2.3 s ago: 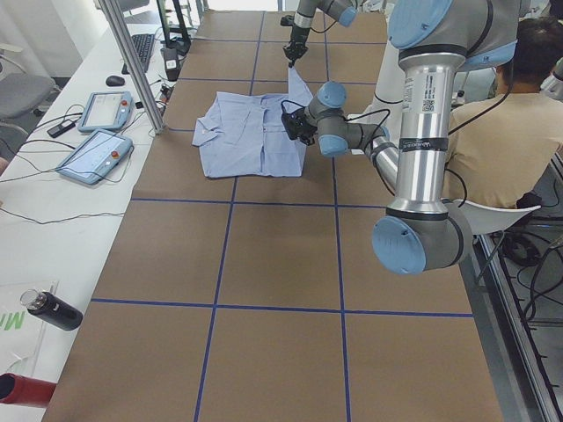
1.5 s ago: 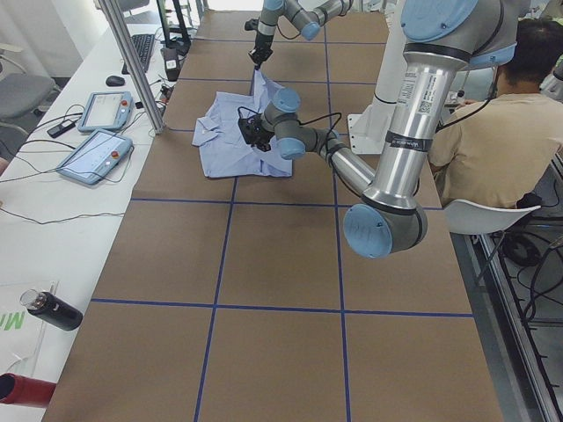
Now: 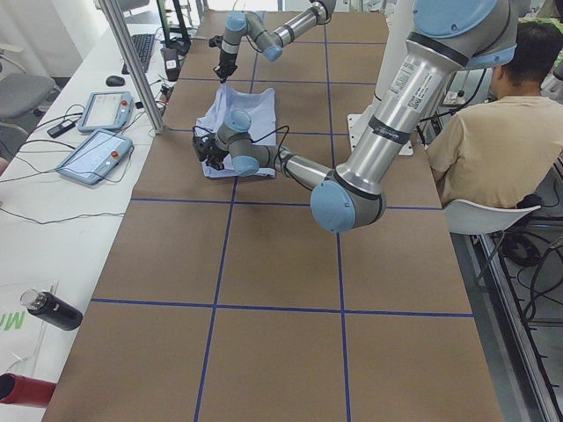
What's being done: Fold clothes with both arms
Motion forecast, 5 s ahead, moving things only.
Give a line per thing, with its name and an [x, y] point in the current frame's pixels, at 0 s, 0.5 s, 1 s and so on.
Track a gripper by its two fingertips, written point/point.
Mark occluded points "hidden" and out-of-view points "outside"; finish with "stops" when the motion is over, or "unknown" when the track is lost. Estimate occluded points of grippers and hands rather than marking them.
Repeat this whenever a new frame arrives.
light blue shirt: [239, 133] [239, 134] [239, 134] [239, 134] [239, 134] [239, 134] [247, 129] [257, 124] [277, 119] [298, 115] [305, 113]
robot's left gripper: [208, 164]/[208, 164] [204, 171]/[202, 166] [203, 174]/[198, 156] [209, 171]/[204, 151] [209, 169]/[204, 148] [210, 173]/[205, 152] [211, 175]/[205, 154] [212, 168]/[207, 148] [223, 157]/[218, 136] [245, 146]/[240, 125] [283, 151]/[276, 133]
robot's right gripper: [223, 84]/[223, 84] [216, 87]/[221, 85] [210, 75]/[225, 73] [246, 83]/[259, 82] [267, 90]/[280, 89] [271, 95]/[279, 94] [272, 93]/[272, 93] [293, 82]/[293, 82] [349, 84]/[349, 84] [357, 82]/[363, 76] [309, 76]/[322, 73]

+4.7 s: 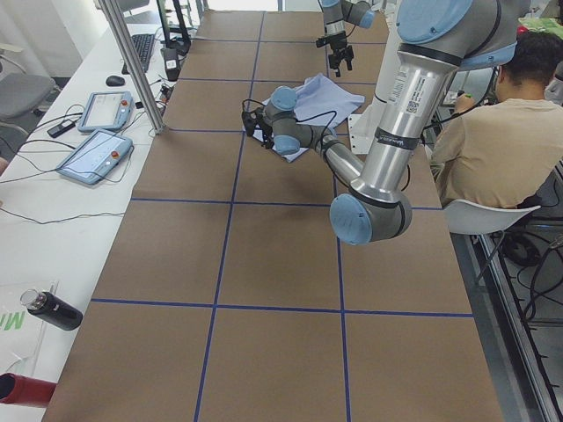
light blue shirt: [306, 113] [305, 113] [303, 113] [302, 114] [300, 115] [299, 116] [286, 124] [277, 129] stops
robot's left gripper: [261, 145]/[255, 124] [289, 156]/[282, 138] [290, 162]/[283, 147] [288, 161]/[285, 153] [288, 160]/[288, 158] [275, 159]/[275, 159] [226, 152]/[226, 152] [203, 144]/[203, 141] [204, 142]/[204, 128] [214, 153]/[214, 138] [216, 158]/[216, 142]
robot's right gripper: [341, 78]/[351, 72] [298, 76]/[311, 74] [294, 76]/[307, 74] [294, 76]/[307, 74] [294, 76]/[307, 74] [294, 75]/[307, 73] [294, 77]/[307, 75] [291, 82]/[304, 81] [281, 95]/[294, 95] [279, 116]/[283, 113] [271, 118]/[271, 118]

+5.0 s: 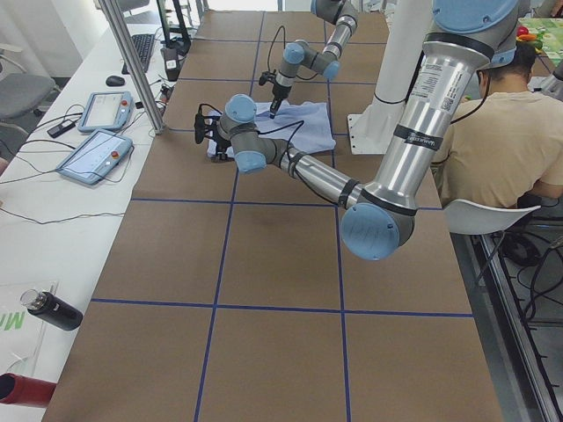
robot's right gripper: [272, 118]/[272, 118] [264, 106]/[264, 106] [264, 93]/[264, 93] [282, 90]/[282, 90] [301, 102]/[309, 101] [309, 106]/[318, 104] [312, 107]/[320, 105] [314, 108]/[323, 106] [316, 111]/[323, 109] [318, 110]/[319, 110] [318, 104]/[318, 104]

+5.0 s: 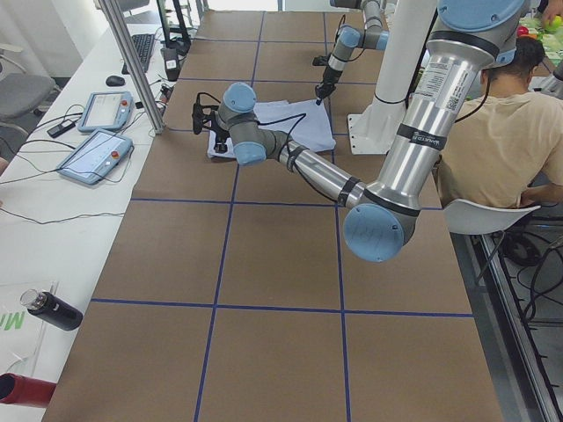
robot's left gripper: [216, 148]/[216, 132] [218, 147]/[218, 130] [244, 138]/[240, 120] [289, 139]/[284, 121] [317, 144]/[310, 130] [337, 149]/[329, 136] [340, 153]/[334, 142] [343, 154]/[338, 145] [342, 153]/[340, 148] [342, 150]/[342, 150] [347, 141]/[347, 141]
robot's right gripper: [318, 105]/[318, 105] [321, 101]/[321, 101] [327, 104]/[328, 104] stops

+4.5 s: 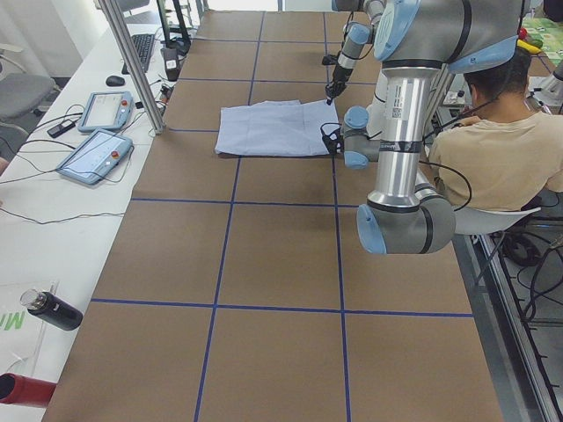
light blue shirt: [278, 128] [274, 129] [271, 130] [267, 131] [262, 130] [258, 129] [255, 129] [252, 129] stops
robot's left gripper: [342, 150]/[342, 150] [347, 140]/[347, 139] [331, 125]/[331, 125] [293, 121]/[293, 121] [268, 121]/[268, 120] [249, 123]/[249, 123] [231, 125]/[231, 125] [223, 134]/[223, 133] [216, 141]/[215, 138] [206, 143]/[203, 128] [198, 146]/[197, 131]
robot's right gripper: [329, 105]/[329, 104] [329, 101]/[330, 101] [327, 89]/[327, 89] [302, 91]/[303, 91] [281, 91]/[282, 90] [256, 95]/[257, 95] [242, 98]/[243, 97] [233, 106]/[233, 105] [221, 109]/[227, 107] [208, 97]/[223, 93] [229, 103]/[237, 101]

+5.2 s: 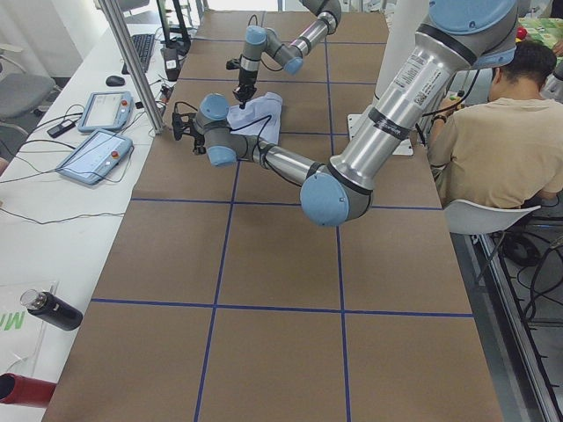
robot's left gripper: [196, 150]/[194, 135] [193, 157]/[192, 141] [193, 158]/[192, 142] [193, 156]/[192, 140] [198, 157]/[197, 141] [207, 162]/[208, 146] [210, 185]/[215, 165] [208, 224]/[222, 199] [201, 259]/[221, 236] [204, 272]/[224, 248] [213, 267]/[232, 242]
robot's right gripper: [241, 109]/[243, 109] [254, 121]/[254, 121] [238, 112]/[238, 112] [222, 101]/[222, 101] [223, 94]/[223, 94] [238, 85]/[238, 85] [242, 65]/[248, 60] [251, 39]/[254, 33] [262, 23]/[263, 15] [269, 15]/[269, 8] [274, 11]/[274, 5]

